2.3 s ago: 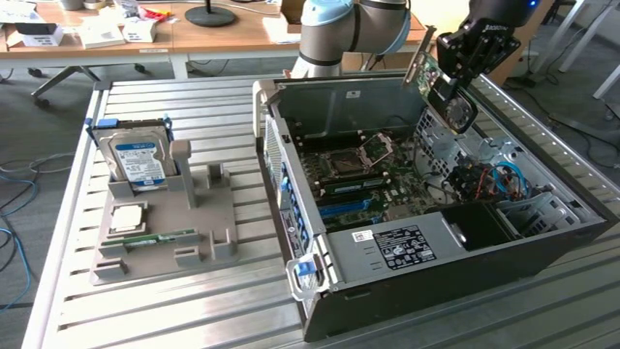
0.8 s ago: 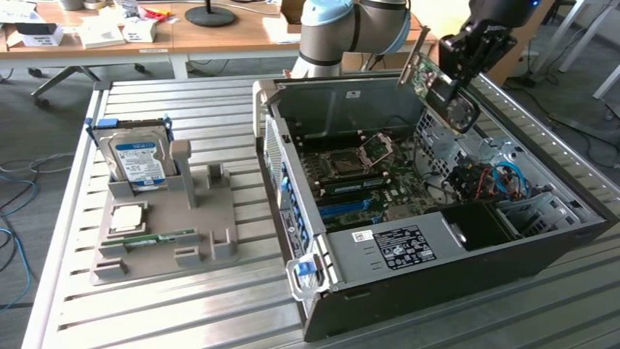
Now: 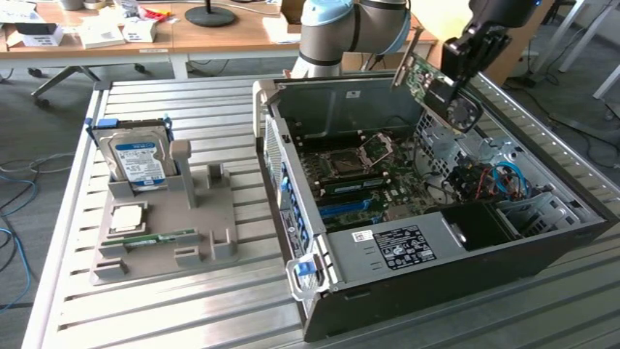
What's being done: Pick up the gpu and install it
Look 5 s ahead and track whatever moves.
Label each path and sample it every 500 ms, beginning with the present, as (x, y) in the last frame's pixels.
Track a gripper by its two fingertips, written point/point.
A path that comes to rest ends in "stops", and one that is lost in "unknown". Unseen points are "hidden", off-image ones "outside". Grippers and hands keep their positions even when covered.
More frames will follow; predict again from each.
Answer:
green graphics card with black fan: (440, 92) (439, 93) (438, 93) (437, 94) (436, 94) (435, 95) (434, 96) stops

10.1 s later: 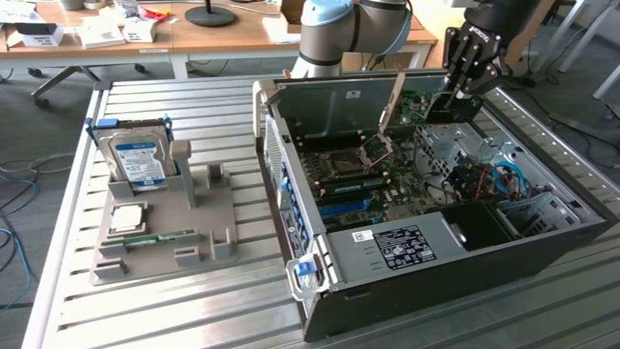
gripper: (446, 100)/(451, 107) (445, 101)/(450, 108) (443, 102)/(449, 109) (442, 103)/(447, 110) (442, 104)/(447, 110) (442, 105)/(448, 111) (440, 105)/(445, 112) (437, 107)/(443, 113) stops

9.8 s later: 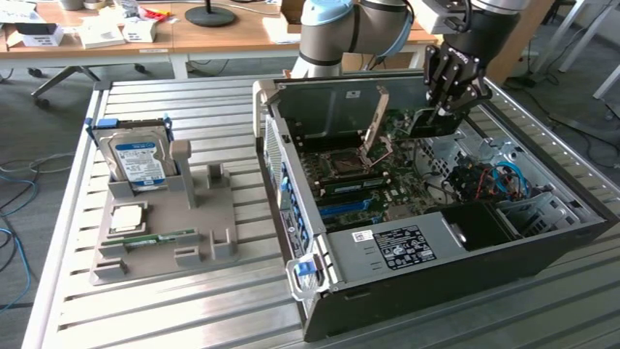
green graphics card with black fan: (411, 122) (409, 122) (408, 123) (406, 123) (404, 123) (401, 124) (400, 124) (400, 125) stops
gripper: (429, 116)/(434, 122) (429, 116)/(434, 122) (428, 116)/(433, 122) (424, 116)/(429, 123) (420, 117)/(425, 124) (419, 117)/(424, 124) (418, 117)/(423, 124) (418, 117)/(423, 124) (417, 119)/(422, 125) stops

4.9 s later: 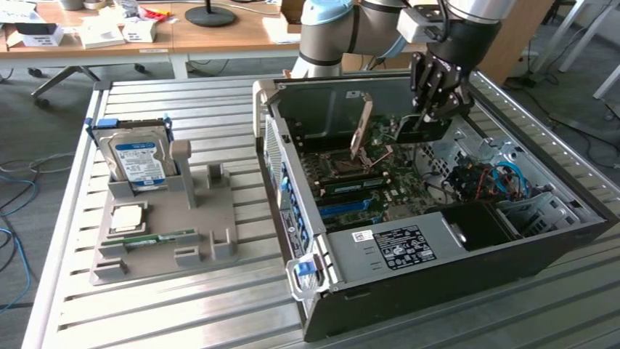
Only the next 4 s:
green graphics card with black fan: (398, 129) (397, 130) (397, 130) (395, 130) (391, 131) (388, 131) stops
gripper: (416, 122)/(420, 129) (415, 123)/(420, 130) (415, 123)/(420, 130) (412, 123)/(416, 130) (408, 124)/(412, 131) (405, 125)/(409, 132) stops

